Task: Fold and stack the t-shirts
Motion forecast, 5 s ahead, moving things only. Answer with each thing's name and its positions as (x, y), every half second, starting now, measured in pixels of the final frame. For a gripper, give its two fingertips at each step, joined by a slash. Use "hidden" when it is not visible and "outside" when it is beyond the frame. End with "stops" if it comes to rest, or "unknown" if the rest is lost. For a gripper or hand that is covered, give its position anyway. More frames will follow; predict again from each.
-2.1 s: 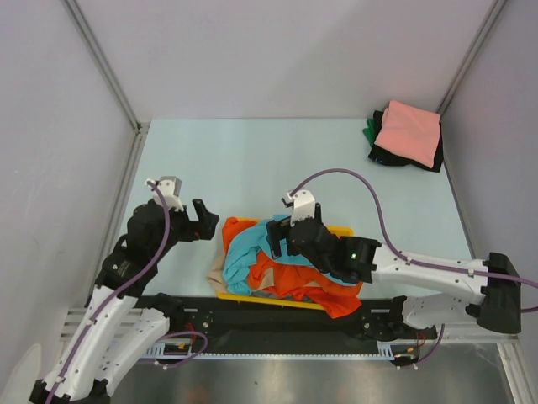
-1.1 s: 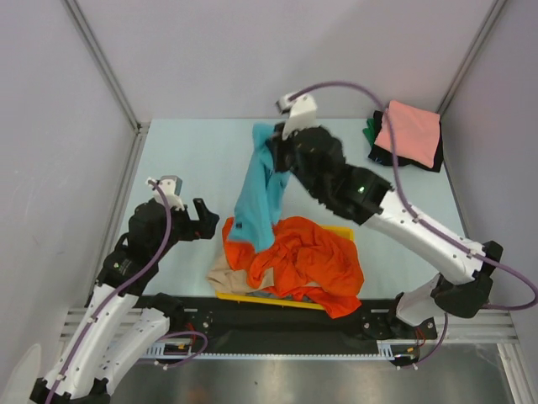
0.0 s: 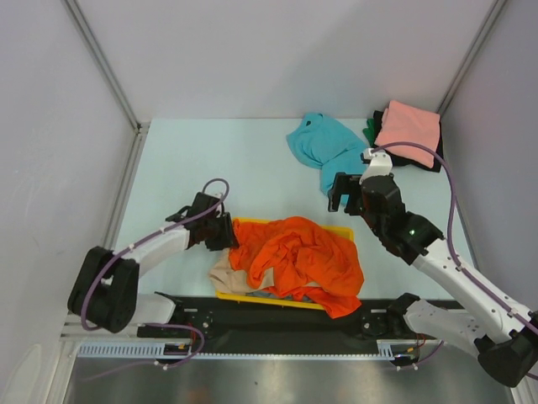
turquoise t-shirt: (333, 155) (333, 155) (333, 155) (333, 155) (333, 155) (333, 155) (337, 161) (350, 205) (350, 205) (348, 205) (330, 206)
yellow bin of clothes: (286, 263) (241, 216) (189, 185) (153, 159) (153, 152) stops
robot's left gripper: (230, 247)/(238, 245) (191, 238)/(193, 236) (158, 226)/(159, 223) (134, 198)/(133, 193) (140, 190)/(139, 163) (150, 214)/(159, 190) (211, 200)/(232, 187) (270, 212)/(293, 206) (293, 220)/(314, 217) (307, 221)/(307, 221) (265, 165)/(265, 165)
robot's right gripper: (330, 191)/(361, 191) (332, 203)/(362, 203) (328, 217)/(355, 217) (332, 227)/(360, 228) (337, 223)/(359, 229) (348, 208)/(348, 208) (408, 143)/(408, 143) (400, 209)/(400, 209) (403, 206)/(403, 206) (403, 207)/(403, 207) (405, 196)/(405, 196)

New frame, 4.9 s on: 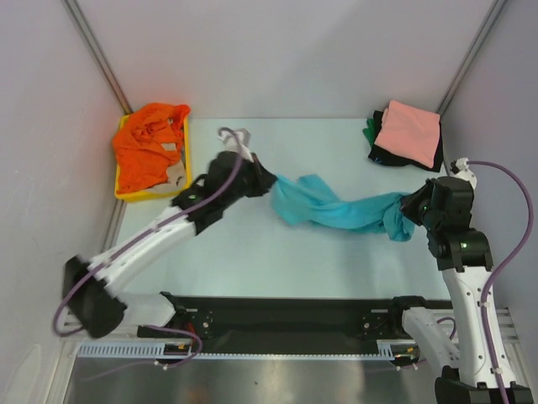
turquoise t-shirt: (340, 209) (276, 199) (277, 251) (277, 265) stops
robot's left gripper: (276, 178)/(276, 178) (165, 141)/(165, 141) (217, 154)/(228, 151) (219, 204)/(237, 198) (231, 238)/(249, 235) (226, 248)/(243, 244) (231, 245)/(241, 243) (236, 229)/(236, 229) (225, 204)/(225, 204) (221, 198)/(221, 198) (204, 183)/(204, 183)
robot's right gripper: (404, 199)/(404, 199) (416, 196)/(416, 196) (363, 203)/(387, 219) (345, 209)/(371, 220) (340, 211)/(366, 221) (341, 215)/(366, 224) (341, 217)/(366, 227) (338, 224)/(363, 232) (339, 242)/(354, 246) (347, 245)/(347, 245) (335, 254)/(357, 263)

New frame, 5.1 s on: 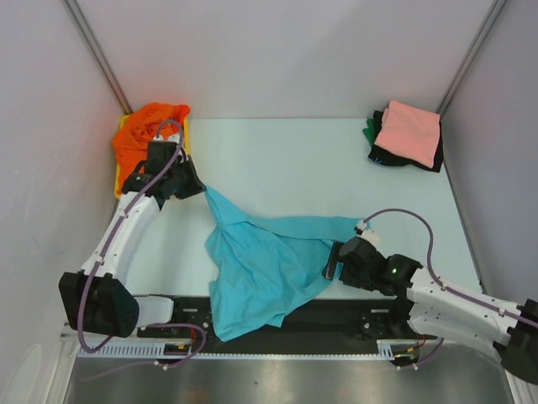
robot's right gripper: (324, 272)/(351, 279) (346, 225)/(363, 234) (360, 238)/(374, 245) (362, 235)/(366, 237) (366, 234)/(366, 234) (367, 223)/(370, 225) (370, 226)/(372, 227) (363, 233)/(373, 238) (365, 234)/(370, 236) (367, 233)/(368, 234) (368, 230)/(368, 230)

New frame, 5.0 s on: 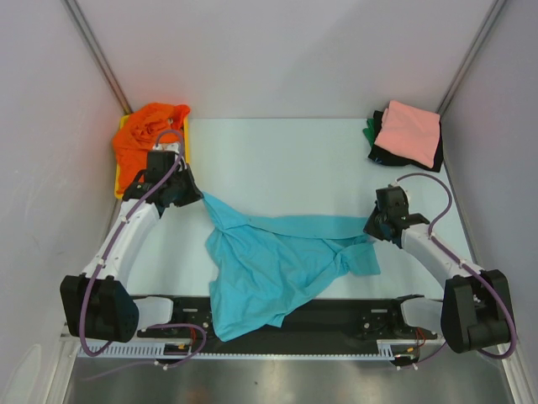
turquoise t-shirt: (278, 264) (272, 250) (258, 237) (259, 235) (281, 233) (291, 227) (289, 221) stops
robot's left gripper: (201, 196)/(201, 196) (199, 193)/(199, 193) (148, 160)/(148, 160) (34, 252)/(34, 252) (186, 82)/(186, 82) (220, 142)/(239, 136) (215, 160)/(235, 153) (213, 191)/(232, 185) (188, 200)/(213, 198) (188, 211)/(211, 210) (187, 211)/(211, 210)
robot's right gripper: (368, 230)/(368, 230) (370, 213)/(370, 213) (392, 190)/(392, 190) (459, 228)/(459, 228) (400, 139)/(400, 139) (367, 143)/(393, 155) (325, 164)/(350, 171) (346, 169)/(366, 174) (367, 183)/(381, 189) (367, 182)/(373, 185) (372, 164)/(372, 164)

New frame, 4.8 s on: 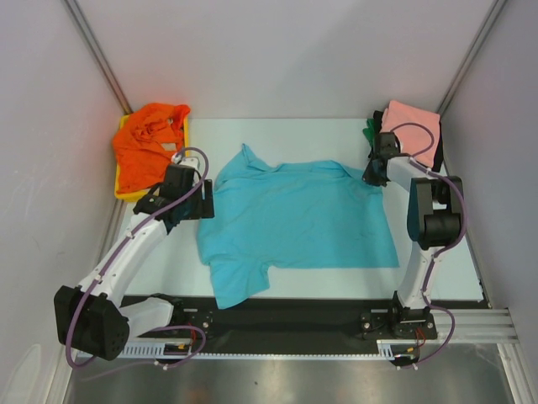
turquoise t-shirt: (289, 221) (292, 218) (293, 218) (293, 218) (293, 218) (293, 218) (293, 218) (293, 217) (293, 216) (295, 215) (297, 211)
robot's left gripper: (187, 211)/(211, 210) (186, 211)/(210, 210) (186, 214)/(210, 212) (215, 264)/(241, 263) (210, 303)/(234, 299) (226, 299)/(226, 299) (228, 296)/(228, 296) (231, 282)/(231, 282) (232, 273)/(232, 273) (230, 265)/(230, 265) (226, 241)/(226, 241)
robot's right gripper: (370, 182)/(370, 182) (369, 144)/(387, 156) (350, 159)/(372, 171) (351, 225)/(373, 240) (358, 229)/(380, 246) (359, 234)/(381, 251) (376, 252)/(398, 274) (387, 263)/(394, 272) (386, 260)/(390, 266) (380, 261)/(380, 261) (382, 244)/(382, 244)

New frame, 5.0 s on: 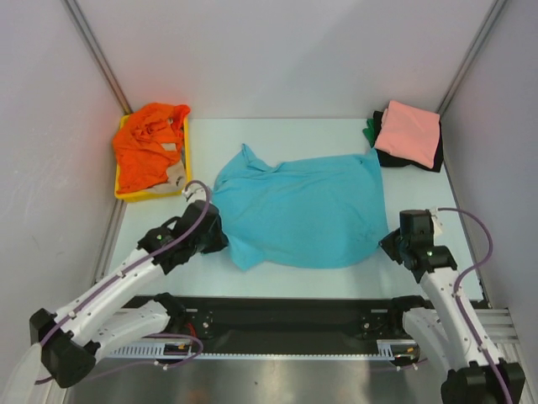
turquoise t-shirt: (297, 211) (295, 199) (295, 197) (295, 197) (295, 196) (296, 195) (300, 189) (301, 211) (302, 215) stops
robot's left gripper: (225, 239)/(225, 239) (221, 201)/(221, 201) (222, 187)/(222, 187) (202, 208)/(227, 200) (200, 244)/(222, 232) (208, 232)/(210, 230) (198, 188)/(198, 188) (202, 246)/(205, 243) (198, 242)/(215, 229) (199, 218)/(217, 208) (198, 223)/(217, 214)
robot's right gripper: (382, 243)/(382, 243) (381, 217)/(381, 217) (377, 203)/(377, 203) (375, 187)/(393, 206) (372, 214)/(388, 233) (378, 220)/(379, 221) (388, 198)/(388, 198) (396, 243)/(396, 243) (391, 225)/(403, 248) (372, 183)/(386, 195) (371, 185)/(382, 191)

